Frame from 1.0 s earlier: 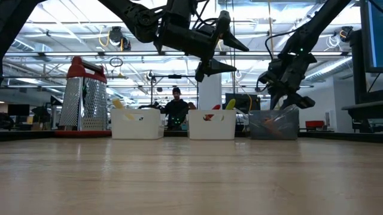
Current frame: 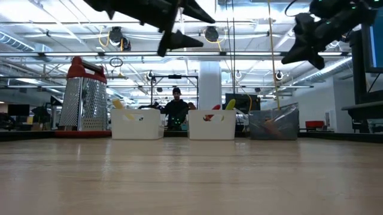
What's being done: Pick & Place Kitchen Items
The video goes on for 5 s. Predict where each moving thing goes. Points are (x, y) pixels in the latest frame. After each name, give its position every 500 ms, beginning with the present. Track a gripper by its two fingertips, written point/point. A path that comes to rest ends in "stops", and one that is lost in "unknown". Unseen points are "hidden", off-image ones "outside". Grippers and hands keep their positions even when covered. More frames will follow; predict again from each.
robot's left gripper: (205, 44)/(215, 21) (200, 41)/(209, 15) (195, 19)/outside (179, 15)/outside (167, 25)/outside (151, 35)/(145, 7) (131, 44)/(124, 21) (106, 38)/(94, 17) (104, 46)/(92, 26) (103, 57)/(91, 39) (103, 66)/(96, 49)
robot's right gripper: (281, 63)/(281, 63) (293, 63)/(293, 63) (293, 57)/(293, 57) (298, 54)/(298, 54) (304, 60)/(304, 60) (302, 60)/(302, 60) (302, 60)/(302, 60) (302, 60)/(302, 60) (292, 65)/(292, 65) (292, 66)/(292, 66) (295, 81)/(295, 81)

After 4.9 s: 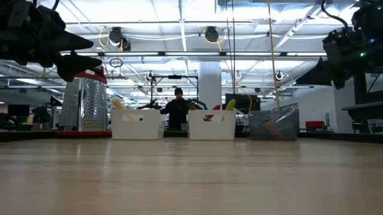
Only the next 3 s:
robot's left gripper: (103, 62)/(92, 44) (103, 68)/(97, 52) stops
robot's right gripper: (298, 83)/(298, 83) (291, 79)/(291, 79) (290, 76)/(290, 76) stops

